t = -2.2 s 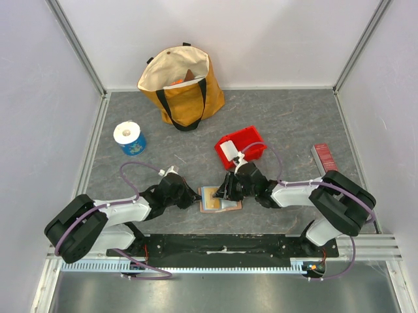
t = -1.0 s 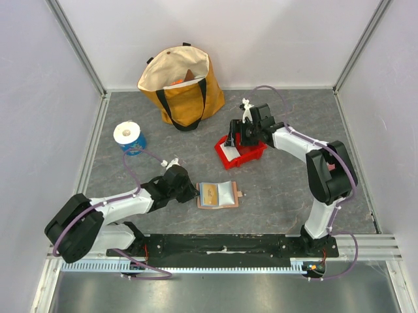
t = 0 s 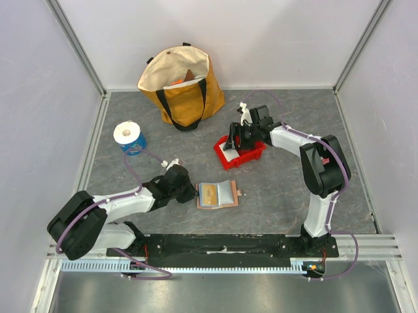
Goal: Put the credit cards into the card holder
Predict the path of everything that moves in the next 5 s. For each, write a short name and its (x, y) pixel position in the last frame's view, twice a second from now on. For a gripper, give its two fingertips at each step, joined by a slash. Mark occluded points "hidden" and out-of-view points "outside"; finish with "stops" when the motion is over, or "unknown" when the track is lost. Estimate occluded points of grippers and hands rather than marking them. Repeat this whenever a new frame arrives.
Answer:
gold credit card: hidden hidden hidden (238, 147) (239, 147) (241, 144) (241, 141) (221, 169) (211, 181) (208, 184) (208, 186)
robot's right gripper: (225, 149)/(236, 149) (229, 148)/(235, 148) (231, 146)/(234, 146) (236, 144)/(237, 144) (239, 144)/(240, 144) (240, 150)/(240, 150) (246, 130)/(246, 130) (222, 175)/(222, 175) (210, 182)/(210, 182) (206, 183)/(206, 183) (210, 187)/(210, 187)

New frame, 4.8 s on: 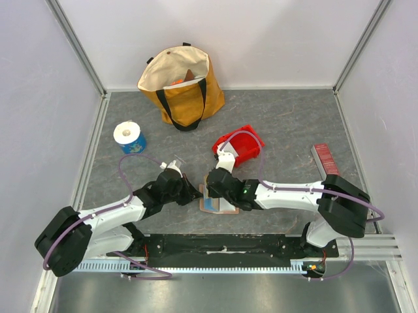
gold credit card: (208, 186) hidden (227, 187) (223, 187) (222, 195) (221, 197) (224, 198) (223, 197) (222, 197) stops
robot's right gripper: (208, 185)/(208, 185) (217, 185)/(217, 185) (226, 185)/(226, 185) (222, 185)/(222, 185) (222, 196)/(222, 196) (219, 197)/(219, 197) (224, 197)/(224, 197) (219, 196)/(219, 196) (220, 197)/(220, 197) (216, 198)/(216, 198) (222, 196)/(228, 197)

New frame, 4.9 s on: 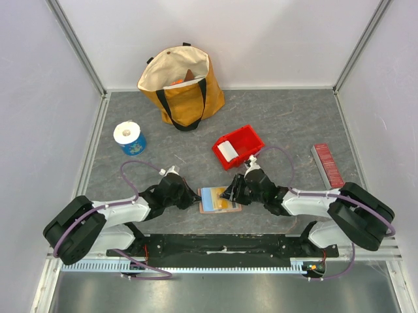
gold credit card: (220, 198) (216, 199) (213, 199) stops
robot's right gripper: (221, 196)/(228, 197) (217, 196)/(223, 197) (214, 198)/(219, 198) (214, 199)/(218, 199) (217, 158)/(229, 157) (227, 143)/(240, 142) (224, 148)/(237, 147) (224, 149)/(234, 148) (226, 148)/(233, 147) (229, 146)/(232, 146) (234, 144)/(234, 144)

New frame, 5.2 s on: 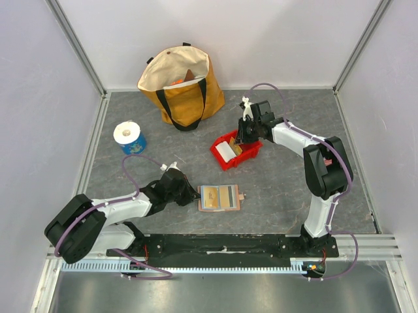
gold credit card: (235, 146) (237, 147) (236, 145) (244, 129) (258, 157) (255, 185) (253, 185) (254, 186) (253, 183) (243, 186) (237, 191)
robot's right gripper: (235, 143)/(235, 143) (237, 145)/(237, 145) (237, 142)/(237, 142) (244, 126)/(244, 126) (261, 158)/(261, 158) (256, 180)/(256, 180) (254, 181)/(254, 181) (254, 182)/(254, 182) (254, 184)/(254, 184) (240, 182)/(240, 182) (240, 189)/(240, 189)

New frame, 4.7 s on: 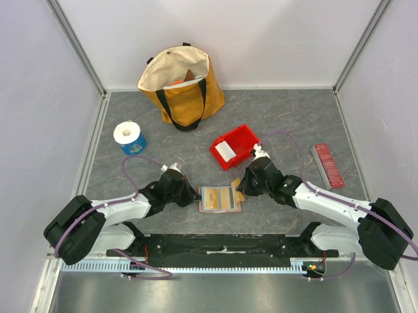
gold credit card: (237, 190) (237, 191) (238, 192) (237, 191) (235, 190) (234, 190) (238, 184) (226, 183) (211, 185) (206, 186) (206, 187)
robot's right gripper: (238, 188)/(238, 188) (240, 191)/(240, 191) (237, 191)/(237, 191) (236, 190)/(236, 190) (234, 189)/(234, 189) (233, 189)/(233, 189) (239, 183)/(239, 183) (229, 181)/(229, 181) (209, 184)/(209, 184) stops

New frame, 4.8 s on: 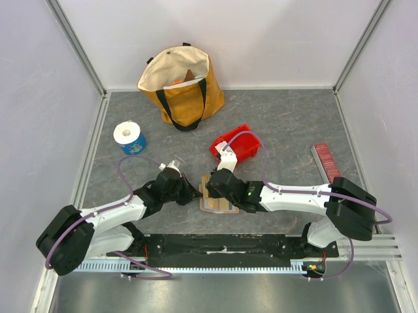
gold credit card: (206, 186) (206, 187) (206, 187) (211, 186) (225, 187) (229, 192) (224, 197) (221, 198) stops
robot's right gripper: (207, 184)/(207, 184) (207, 182)/(207, 182) (206, 184)/(206, 184) (210, 183)/(210, 183) (227, 188)/(227, 188) (229, 186)/(229, 186) (223, 194)/(223, 194) (221, 195)/(221, 195) stops

